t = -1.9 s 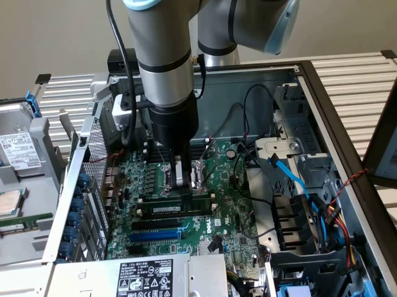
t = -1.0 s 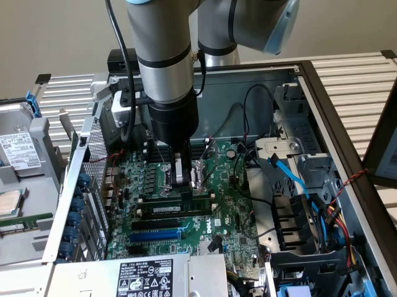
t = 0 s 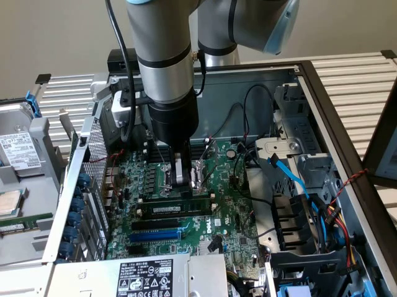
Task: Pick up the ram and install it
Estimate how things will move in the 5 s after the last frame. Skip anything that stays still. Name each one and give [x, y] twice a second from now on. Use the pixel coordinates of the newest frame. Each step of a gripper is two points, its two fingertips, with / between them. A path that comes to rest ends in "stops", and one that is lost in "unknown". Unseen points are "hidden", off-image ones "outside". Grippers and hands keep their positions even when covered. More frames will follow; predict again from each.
black robot gripper: [187, 199]/[185, 194] [186, 198]/[185, 195] [185, 198]/[184, 196] [183, 199]/[183, 197] [183, 200]/[183, 198] [184, 202]/[184, 199] [184, 203]/[184, 201] [184, 204]/[184, 202] [184, 205]/[184, 203] [180, 205]/[180, 202] [176, 204]/[176, 201]

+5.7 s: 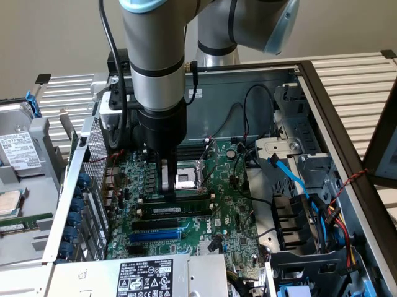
black robot gripper: [171, 202]/[171, 200] [169, 202]/[169, 199] [168, 201]/[168, 199] [167, 200]/[167, 198] [169, 196]/[169, 193] [174, 194]/[174, 192] stops

